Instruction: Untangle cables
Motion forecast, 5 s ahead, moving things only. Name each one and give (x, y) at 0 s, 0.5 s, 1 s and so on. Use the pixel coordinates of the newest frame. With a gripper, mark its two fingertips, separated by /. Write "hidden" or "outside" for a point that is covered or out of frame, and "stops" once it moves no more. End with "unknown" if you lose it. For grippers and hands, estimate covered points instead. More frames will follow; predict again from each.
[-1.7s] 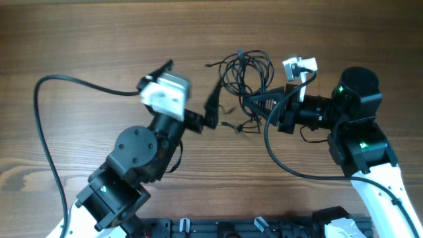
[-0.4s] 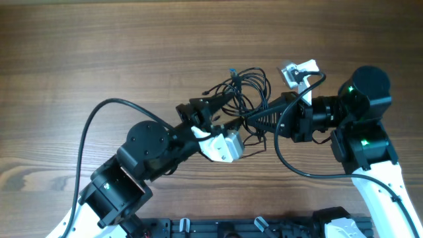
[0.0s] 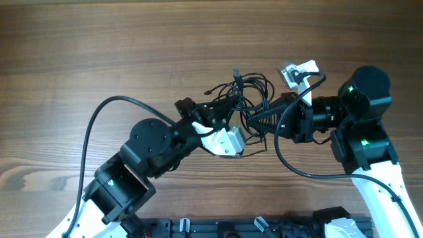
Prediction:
thick black cable: (247, 97) (243, 106) (240, 115) (241, 106) (244, 98) (247, 100) (248, 100) (247, 100) (240, 96) (230, 91) (231, 94)
thin black cable: (247, 111) (243, 123) (240, 135) (244, 123) (250, 111) (259, 111) (255, 113) (255, 118) (248, 114) (236, 108) (234, 110)
thin black cable with USB plug: (246, 115) (242, 128) (238, 141) (243, 131) (250, 119) (256, 112) (256, 116) (255, 119) (247, 117) (234, 111) (232, 113)
robot's left gripper: (236, 99)/(236, 99) (220, 78)/(220, 78) (227, 100)/(228, 100) (202, 74)/(203, 74) (236, 84)/(237, 84) (206, 75)/(244, 100) (230, 101)/(255, 138) (235, 93)/(256, 117) (210, 76)/(221, 83) (195, 50)/(198, 51) (197, 60)/(197, 60)
robot's right gripper: (248, 122)/(248, 122) (243, 102)/(243, 96) (255, 70)/(268, 74) (268, 90)/(287, 79) (266, 93)/(267, 92) (268, 92)/(268, 92) (265, 96)/(265, 96) (265, 94)/(266, 94) (263, 98)/(263, 98) (256, 113)/(257, 113) (255, 105)/(270, 94)

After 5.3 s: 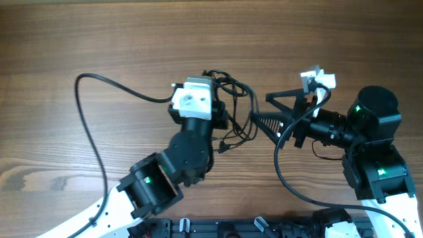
thick black cable: (235, 100) (246, 99) (250, 95) (249, 85) (243, 77) (214, 78) (228, 97) (241, 114) (253, 127) (257, 126) (258, 125)
thin black cable: (238, 116) (247, 112) (249, 109) (246, 99) (241, 82) (230, 93) (239, 117) (249, 134) (260, 141) (263, 143) (265, 141)
thin black cable with USB plug: (235, 120) (244, 118) (247, 115) (245, 105) (243, 90) (223, 102) (235, 123) (246, 139) (257, 147) stops
robot's left gripper: (210, 72)/(211, 72) (231, 72)/(232, 72) (224, 64)/(225, 64) (230, 56)/(230, 56) (228, 56)/(228, 56) (188, 58)/(188, 58) (182, 60)/(182, 60) (240, 97)/(240, 98) (261, 113)/(261, 114) (249, 95)/(249, 95) (253, 115)/(253, 115)
robot's right gripper: (251, 118)/(265, 98) (256, 154)/(250, 115) (260, 158)/(247, 118) (247, 98)/(252, 87) (260, 79)/(278, 89) (268, 80)/(291, 94) (250, 116)/(268, 95) (257, 114)/(274, 85) (258, 121)/(262, 107) (261, 108)/(262, 107) (270, 94)/(270, 93)

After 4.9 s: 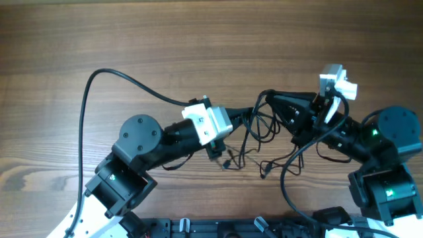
thick black cable: (259, 123) (254, 131) (242, 144) (251, 149) (264, 149) (268, 149) (263, 136) (248, 109) (223, 109) (201, 126) (219, 126)
thin black cable: (267, 145) (259, 126) (245, 150) (245, 162) (252, 163) (255, 162) (257, 144) (260, 112) (237, 120) (205, 148) (216, 148)
thin black cable with USB plug: (254, 148) (254, 140) (239, 158) (237, 172) (242, 177) (244, 177) (246, 164) (251, 143) (240, 147) (222, 163) (232, 165)
robot's left gripper: (255, 113)/(255, 113) (235, 139)/(235, 140) (229, 136)/(229, 136) (251, 135)/(252, 135) (274, 132)/(274, 132) (274, 137)/(274, 137) (275, 139)/(275, 140) (215, 118)/(215, 118) (192, 100)/(192, 100) (191, 99)/(191, 100) (214, 103)/(214, 103)
robot's right gripper: (269, 94)/(270, 93) (280, 79)/(289, 80) (274, 81)/(302, 77) (257, 149)/(273, 100) (257, 146)/(272, 94) (263, 113)/(292, 70) (255, 90)/(280, 59) (284, 71)/(314, 77) (278, 79)/(302, 89) (260, 98)/(282, 87) (255, 106)/(271, 89)

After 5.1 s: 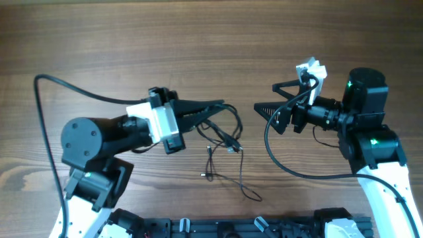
thick black cable: (222, 126) (243, 124) (254, 131) (263, 136) (264, 139) (263, 141) (264, 138) (262, 131) (258, 122) (255, 114) (256, 111)
thin black cable: (218, 148) (233, 144) (241, 144) (247, 147) (247, 149) (248, 154) (247, 154) (246, 151) (244, 147) (242, 144) (241, 144)
thin black cable with USB plug: (234, 165) (243, 167) (246, 168) (248, 171) (249, 172) (249, 175) (249, 175) (249, 171) (249, 167) (249, 163) (247, 162)
robot's left gripper: (225, 104)/(225, 104) (252, 105)/(252, 105) (265, 115)/(265, 115) (275, 123)/(275, 123) (277, 121)/(277, 121) (276, 121)/(276, 121) (279, 117)/(279, 118) (275, 116)/(275, 116) (269, 99)/(269, 99) (264, 79)/(264, 79) (262, 74)/(262, 75)
robot's right gripper: (256, 105)/(274, 87) (254, 114)/(261, 119) (241, 121)/(248, 129) (241, 121)/(247, 128) (235, 129)/(237, 131) (235, 134)/(240, 138) (226, 130)/(229, 131) (258, 100)/(271, 106) (254, 120)/(256, 115) (247, 130)/(249, 125) (242, 136)/(242, 130)

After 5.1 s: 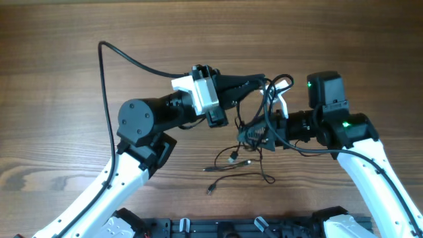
thick black cable: (256, 111) (258, 110) (254, 114) (249, 115) (243, 107) (250, 122) (231, 105) (209, 100) (191, 123) (188, 124) (197, 112)
thin black cable: (241, 144) (237, 144) (237, 139) (236, 134) (237, 136) (242, 155) (229, 148) (215, 126) (202, 122) (202, 122) (202, 115)
thin black cable with USB plug: (247, 161) (245, 157) (245, 154) (244, 150) (238, 148) (243, 166) (239, 164) (232, 153) (229, 147) (229, 147) (229, 143)
robot's left gripper: (266, 78)/(266, 79) (270, 83)/(271, 84) (264, 81)/(264, 81) (258, 86)/(258, 86) (250, 81)/(251, 81) (265, 91)/(265, 92) (235, 63)/(236, 64) (169, 22)/(193, 30) (104, 114)/(138, 100) (100, 117)/(133, 101) (100, 117)/(133, 101)
robot's right gripper: (238, 137)/(240, 131) (237, 124)/(238, 122) (264, 93)/(264, 93) (291, 84)/(295, 94) (275, 108)/(282, 103) (240, 128)/(246, 115) (242, 135)/(256, 124) (259, 109)/(286, 110) (256, 96)/(281, 100) (213, 114)/(232, 115) (204, 119)/(204, 119)

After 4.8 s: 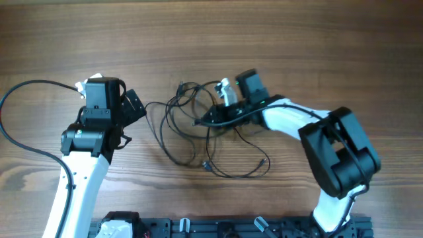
thick black cable: (186, 124) (213, 93) (290, 55) (357, 76) (396, 103) (393, 118) (391, 134) (391, 140) (392, 139) (394, 138) hidden
thin black cable: (202, 122) (201, 106) (248, 121) (259, 124) (260, 124) (260, 124) (260, 124) (260, 125) (259, 125) (258, 126) (270, 90)
thin black cable with USB plug: (229, 147) (230, 138) (231, 131) (231, 130) (231, 130) (231, 130) (231, 130) (231, 130) (231, 130) (231, 130) (246, 134)
robot's right gripper: (201, 121)/(210, 120) (239, 53)/(240, 53) outside outside outside outside (410, 93)/(422, 127) (277, 90)/(304, 96) (246, 123)/(268, 119) (259, 132)/(260, 131) (290, 37)/(291, 37)

